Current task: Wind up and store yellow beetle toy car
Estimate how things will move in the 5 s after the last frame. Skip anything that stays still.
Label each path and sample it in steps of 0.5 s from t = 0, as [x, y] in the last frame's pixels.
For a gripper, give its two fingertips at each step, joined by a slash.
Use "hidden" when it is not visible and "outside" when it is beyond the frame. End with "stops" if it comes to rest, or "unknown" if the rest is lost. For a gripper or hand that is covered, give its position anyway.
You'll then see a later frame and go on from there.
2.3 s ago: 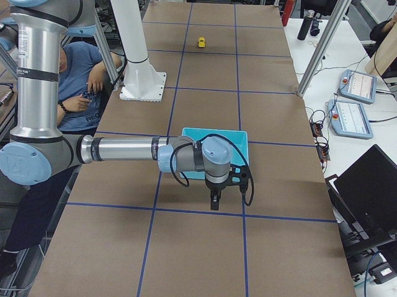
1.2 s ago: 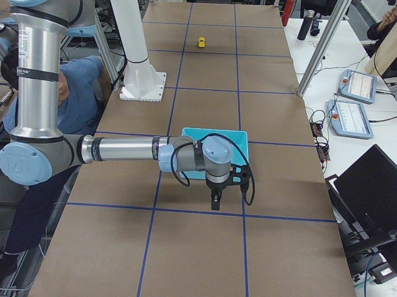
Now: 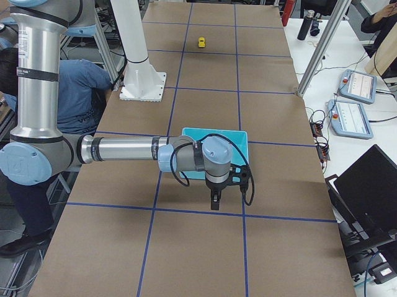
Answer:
robot's left gripper: outside/[221, 3] [222, 10]/[215, 15] [216, 20]/[206, 23] [214, 24]/[203, 26] [211, 28]/[200, 28] [211, 34]/[200, 33] [210, 38]/[199, 37] [210, 40]/[199, 39] stops

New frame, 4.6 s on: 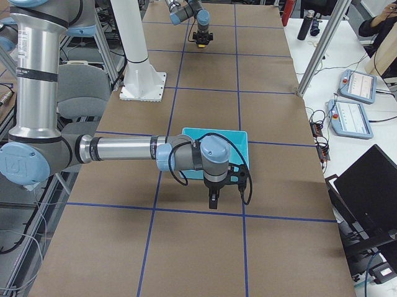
yellow beetle toy car: [202, 42] [202, 42] [202, 42] [202, 42] [202, 42] [202, 42] [202, 42] [202, 41] [202, 40] [207, 41] [211, 43]
robot's left gripper: [210, 41]/[199, 40] [211, 42]/[199, 41] [210, 42]/[199, 42] [210, 42]/[199, 42] [209, 43]/[199, 42] [208, 44]/[198, 43] [206, 44]/[199, 43] [206, 44]/[200, 43] [207, 42]/[201, 42] [213, 43]/[207, 44] [221, 47]/[214, 47]

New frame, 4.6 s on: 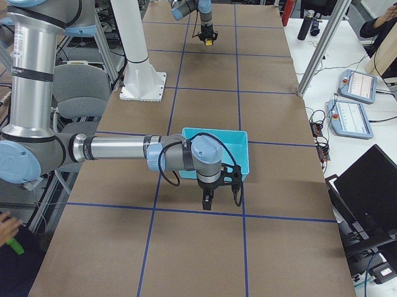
yellow beetle toy car: [208, 41] [212, 44] [215, 46] [217, 49] [216, 51] stops
robot's left gripper: [215, 44]/[209, 44] [222, 48]/[216, 48] [223, 50]/[216, 50] [222, 52]/[215, 52] [221, 54]/[214, 53] stops

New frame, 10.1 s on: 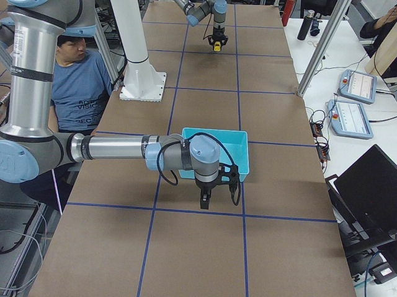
yellow beetle toy car: [217, 46] [219, 48] stops
robot's left gripper: [222, 49]/[216, 49] [225, 54]/[219, 54] [226, 55]/[220, 54] [227, 55]/[220, 55] [227, 56]/[221, 55] [227, 56]/[220, 56] [227, 56]/[220, 56] [226, 55]/[220, 55] stops

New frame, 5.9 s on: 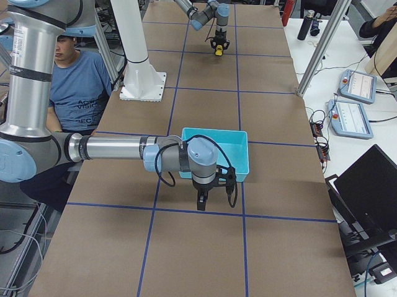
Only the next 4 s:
yellow beetle toy car: [219, 50] [219, 50] [219, 49] [219, 48] [219, 50] [217, 54] [210, 78] [203, 102] [198, 117]
robot's right gripper: [205, 185]/[202, 206] [205, 185]/[202, 206] [205, 185]/[202, 206] [205, 184]/[202, 206] [205, 184]/[202, 206] [205, 184]/[202, 205] [205, 184]/[203, 205] [206, 184]/[203, 205] [209, 177]/[208, 198]

